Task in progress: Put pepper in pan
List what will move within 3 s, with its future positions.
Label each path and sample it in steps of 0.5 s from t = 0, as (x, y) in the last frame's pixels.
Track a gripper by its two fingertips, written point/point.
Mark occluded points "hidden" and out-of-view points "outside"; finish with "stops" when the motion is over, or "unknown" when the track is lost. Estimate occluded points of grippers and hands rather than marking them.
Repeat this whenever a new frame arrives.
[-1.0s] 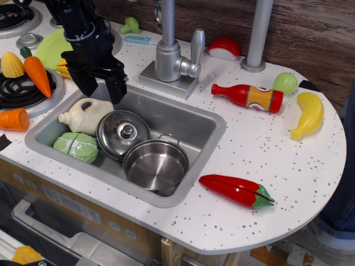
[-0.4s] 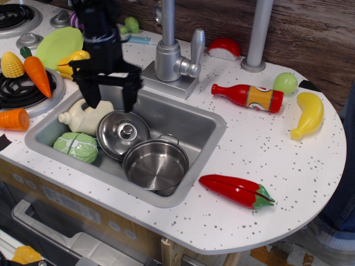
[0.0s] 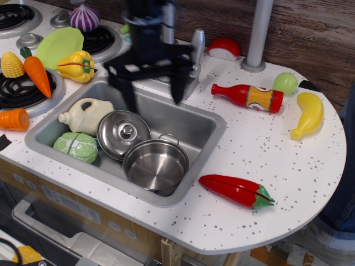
red chili pepper: (237, 191) (237, 191) (237, 191) (237, 191) (237, 191) (229, 176) (165, 131)
black gripper: (133, 111)/(177, 103) (211, 142)/(240, 118) (224, 176)/(242, 152) (230, 195)/(247, 171) (232, 214)/(244, 186) (223, 203)/(236, 179) (162, 149)/(182, 126)

